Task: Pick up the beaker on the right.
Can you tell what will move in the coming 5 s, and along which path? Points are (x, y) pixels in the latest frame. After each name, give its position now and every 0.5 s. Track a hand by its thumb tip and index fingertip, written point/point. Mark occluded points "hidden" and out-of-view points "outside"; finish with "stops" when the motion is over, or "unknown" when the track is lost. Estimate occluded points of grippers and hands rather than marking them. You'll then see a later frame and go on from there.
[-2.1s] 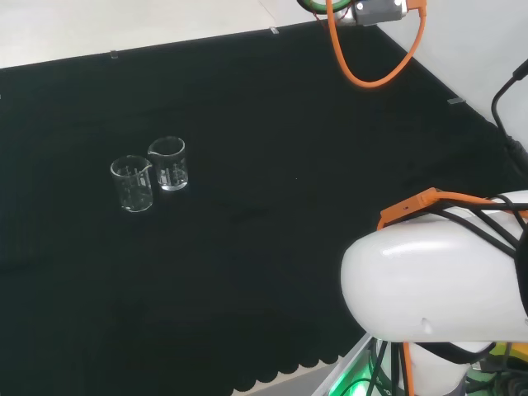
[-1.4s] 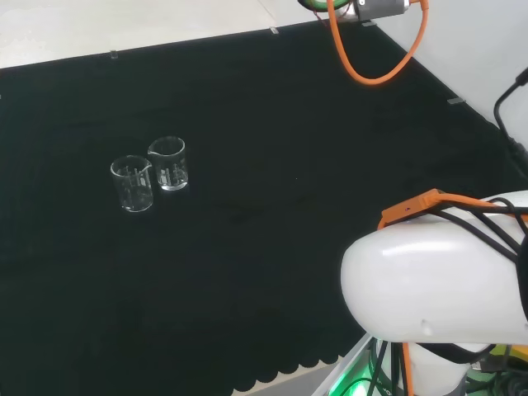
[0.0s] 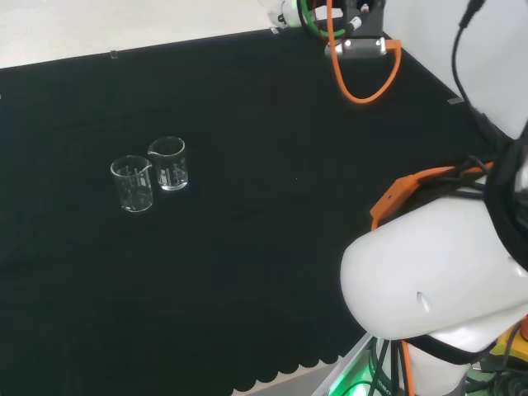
white and black robot hand: (271, 17)/(281, 0) (248, 35)/(261, 7) (230, 56)/(241, 21) (217, 77)/(224, 35) (209, 99)/(212, 57) (203, 122)/(202, 82) (205, 132)/(203, 95) (203, 140)/(199, 105) (196, 145)/(190, 110) (190, 151)/(181, 115) (188, 154)/(179, 117)

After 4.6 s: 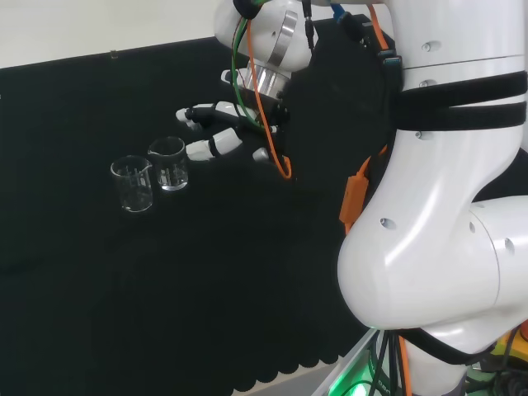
white and black robot hand: (188, 152)/(179, 116) (188, 154)/(179, 118) (188, 157)/(180, 121) (188, 161)/(181, 126) (186, 165)/(179, 129) (178, 166)/(170, 130) (172, 167)/(163, 132) (167, 168)/(158, 133) (162, 169)/(153, 135) stops

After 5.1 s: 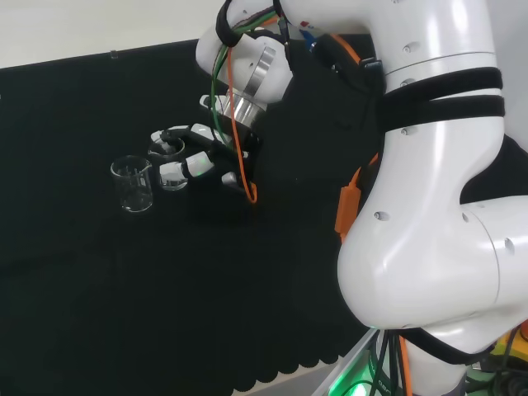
clear glass beaker: (169, 163) (169, 163) (169, 163) (169, 163) (169, 163) (169, 163) (169, 163) (172, 161) (172, 156) (171, 151) (178, 145)
white and black robot hand: (162, 172)/(153, 138) (163, 170)/(155, 138) (162, 170)/(155, 138) (161, 169)/(154, 138) (162, 168)/(155, 137) (161, 169)/(155, 140) (159, 171)/(154, 146) (159, 169)/(157, 145) (160, 165)/(157, 139) (159, 162)/(155, 133) (165, 156)/(161, 128)

